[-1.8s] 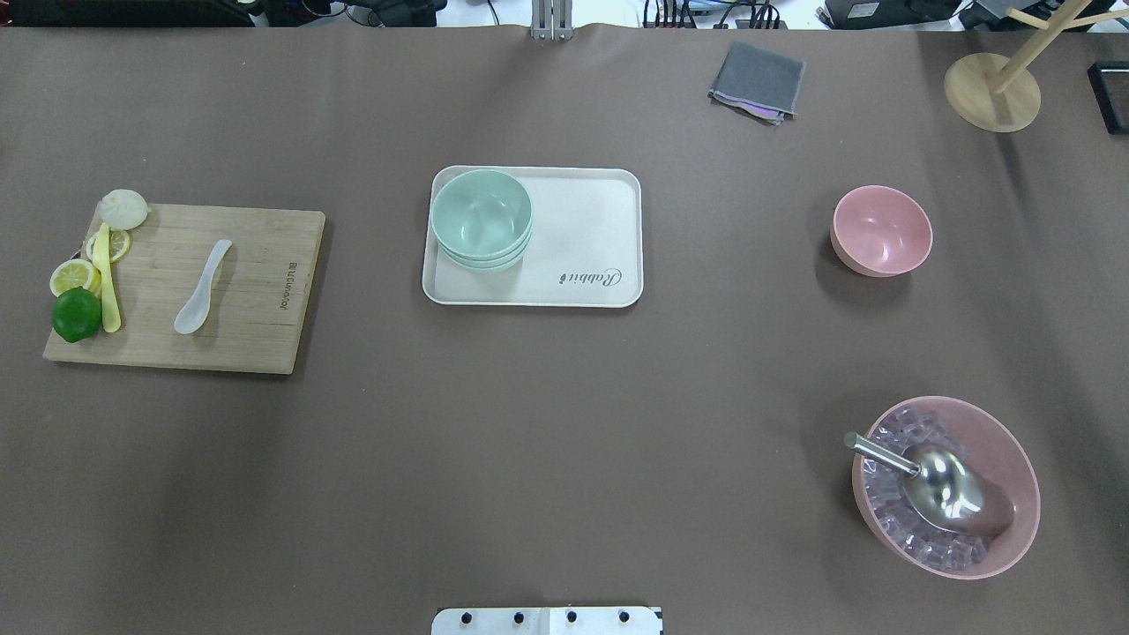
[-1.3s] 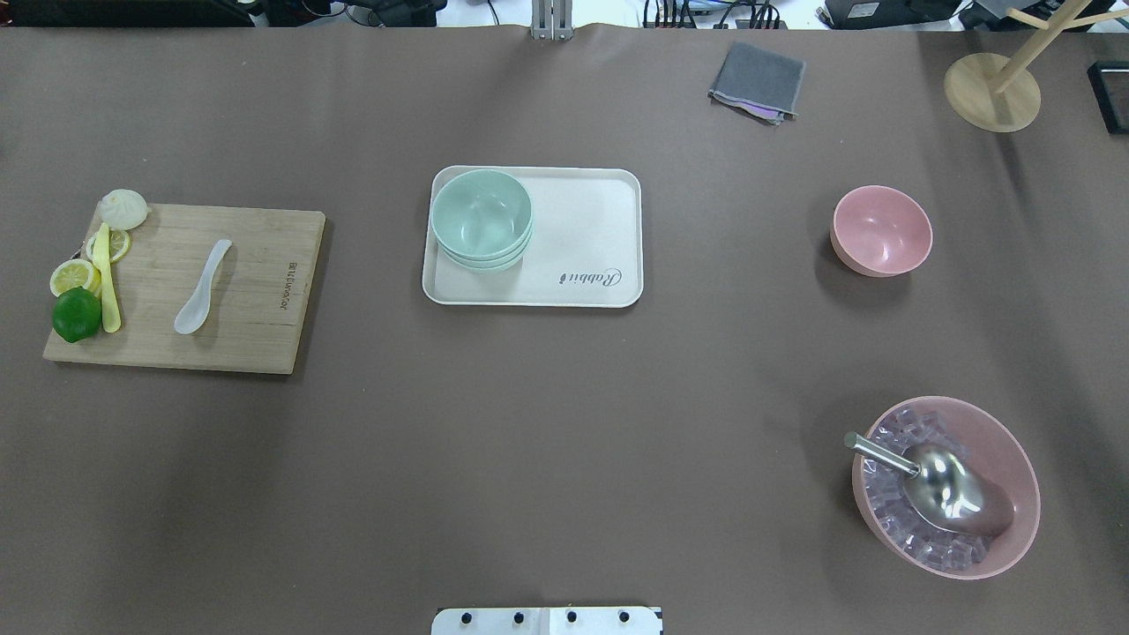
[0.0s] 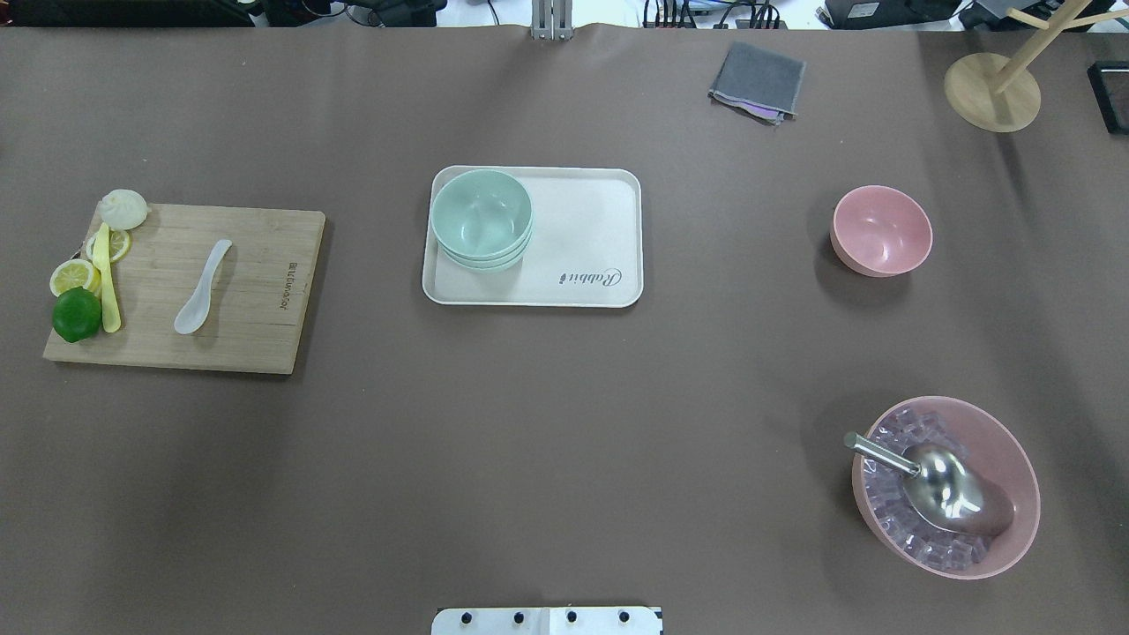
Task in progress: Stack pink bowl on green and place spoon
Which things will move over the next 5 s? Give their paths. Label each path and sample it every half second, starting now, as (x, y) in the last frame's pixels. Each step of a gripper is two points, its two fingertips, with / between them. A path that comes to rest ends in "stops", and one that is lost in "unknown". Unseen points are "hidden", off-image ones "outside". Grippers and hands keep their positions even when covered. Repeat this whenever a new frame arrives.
robot's right gripper: outside outside outside outside outside outside outside outside (1083, 170)/outside (963, 181)/(1022, 191) (917, 214)/(970, 221)

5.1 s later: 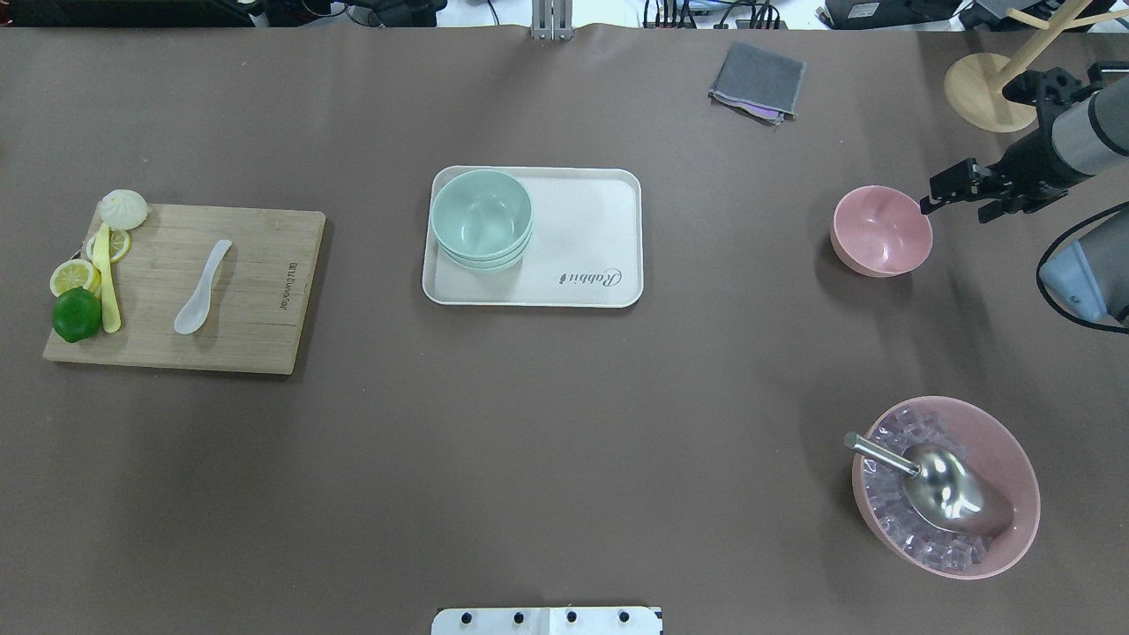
small pink bowl: (880, 231) (880, 231) (881, 230) (882, 228) (858, 166) (829, 112) (792, 115) (755, 119) (734, 126) (720, 130) (668, 121)
robot's left gripper: outside outside outside outside outside/(55, 165) (129, 221)/(193, 231) (168, 246)/(221, 257) (181, 251)/(225, 261) (194, 261)/(229, 268) (209, 273)/(230, 277) (219, 269)/(229, 271)
robot's right gripper: (911, 217)/(964, 224) (894, 234)/(942, 238) (904, 243)/(932, 245) (918, 232)/(921, 233) (906, 170)/(908, 171) (866, 135)/(868, 136) (812, 135)/(815, 137) (786, 144)/(788, 145) (772, 152)/(774, 153) (759, 156)/(761, 158) (706, 146)/(709, 148)

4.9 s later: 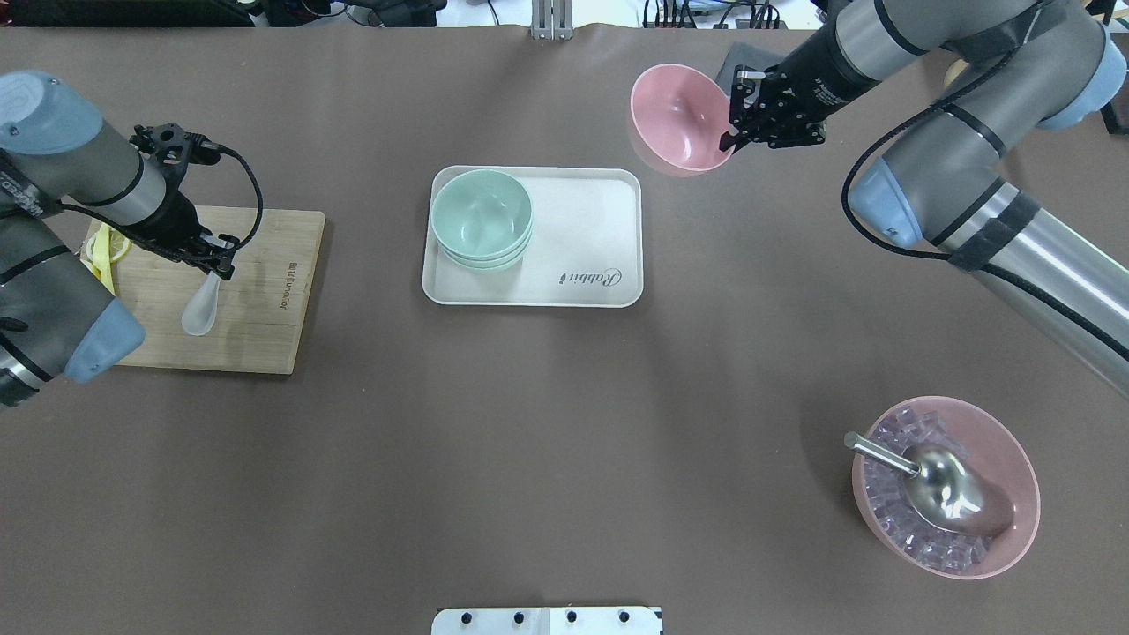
small pink bowl: (681, 120) (579, 129) (540, 145) (509, 162) (478, 179) (469, 188) (468, 193) (470, 196) (470, 198) (477, 207) (480, 210)
white ceramic spoon: (206, 295) (199, 248) (198, 240) (198, 237) (198, 235) (198, 235) (198, 235) (198, 235) (198, 235) (198, 235) (234, 206)
robot's left gripper: (219, 271)/(229, 273) (215, 229)/(226, 230) (213, 212)/(224, 213) (212, 212)/(222, 212) (212, 213)/(222, 213) (211, 213)/(222, 213) (211, 213)/(221, 213) (211, 213)/(221, 213) (211, 213)/(221, 213) (210, 213)/(221, 213) (230, 198)/(240, 198)
robot's right gripper: (715, 147)/(717, 149) (629, 158)/(632, 159) (550, 164)/(552, 165) (524, 192)/(527, 193) (521, 207)/(523, 208) (520, 214)/(522, 215) (517, 220)/(520, 221) (518, 223)/(521, 225) (518, 224)/(520, 225) (517, 218)/(524, 222) (500, 192)/(555, 219)

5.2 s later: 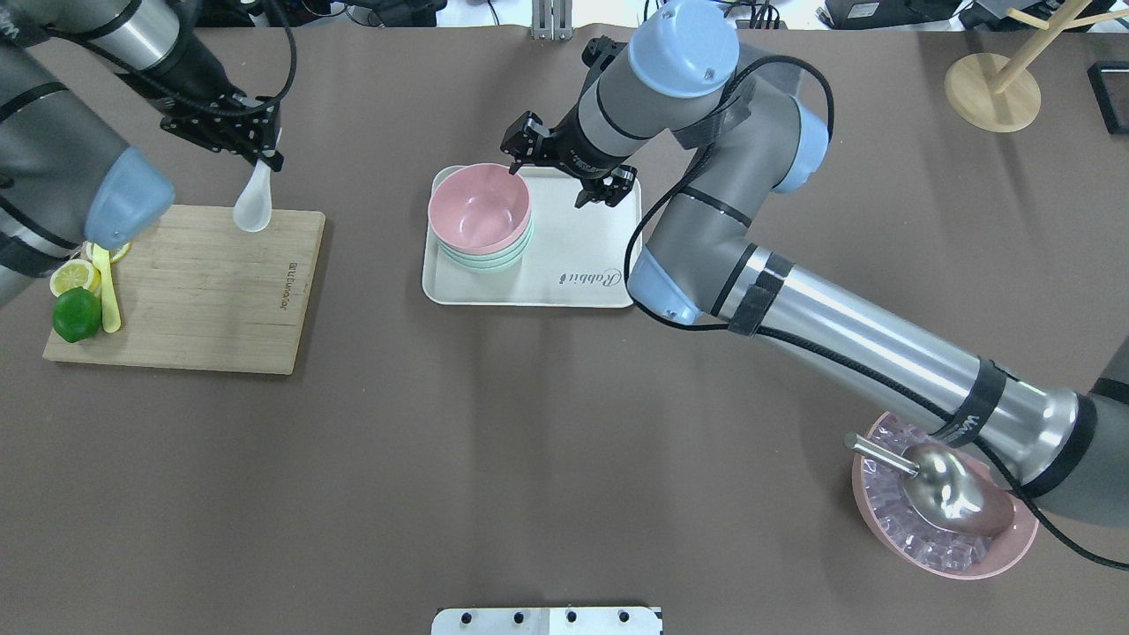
white ceramic spoon: (258, 189) (401, 176) (446, 186) (476, 199) stops
robot's left gripper: (268, 171)/(278, 171) (410, 146)/(420, 145) (470, 167)/(480, 166) (477, 163)/(496, 162) (441, 154)/(497, 149) (252, 95)/(317, 92) outside/(12, 78) outside outside outside outside
robot's right gripper: (516, 173)/(576, 203) (631, 148)/(689, 172) (688, 142)/(745, 160) (686, 143)/(743, 161) (711, 121)/(768, 142) (866, 107)/(922, 126) (1113, 169)/outside outside outside outside outside

